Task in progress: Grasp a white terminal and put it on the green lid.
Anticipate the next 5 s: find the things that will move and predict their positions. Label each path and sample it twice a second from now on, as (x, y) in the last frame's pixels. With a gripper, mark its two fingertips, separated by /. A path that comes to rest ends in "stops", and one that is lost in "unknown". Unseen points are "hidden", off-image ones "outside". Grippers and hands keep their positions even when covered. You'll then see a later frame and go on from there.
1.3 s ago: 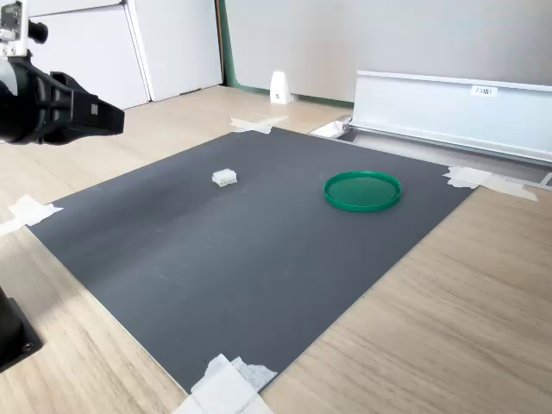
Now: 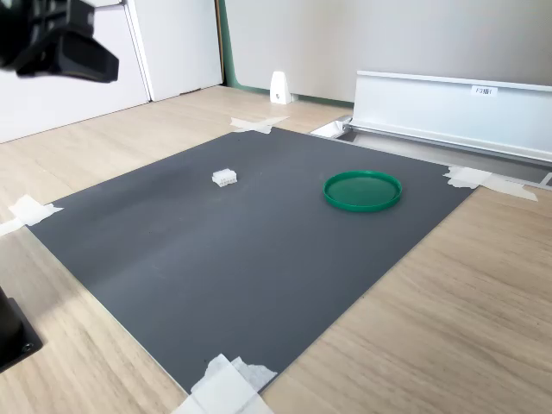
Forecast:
gripper: (111, 69)/(111, 69) (144, 51)/(144, 51) (181, 58)/(213, 51) (175, 84)/(219, 77) (175, 85)/(213, 72) (190, 147)/(224, 131) (205, 155)/(240, 141) (202, 169)/(236, 156) (204, 175)/(238, 163) (206, 176)/(240, 164) (211, 179)/(235, 171)

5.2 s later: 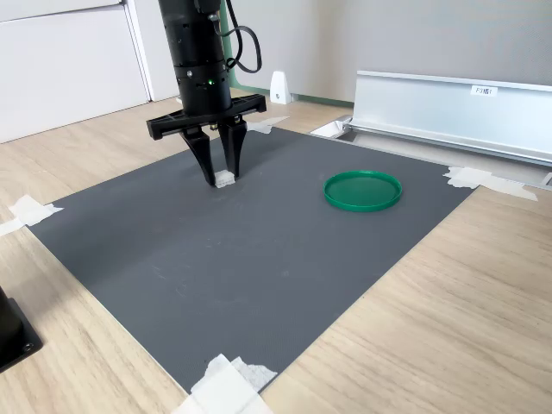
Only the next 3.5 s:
white terminal block: (223, 179) (280, 70) (379, 126) (373, 180) (366, 185) stops
gripper: (211, 179)/(233, 172) (257, 77)/(281, 69) (361, 123)/(391, 115) (359, 177)/(387, 172) (345, 180)/(396, 171) (311, 65)/(344, 56) outside (169, 85)/(169, 85)

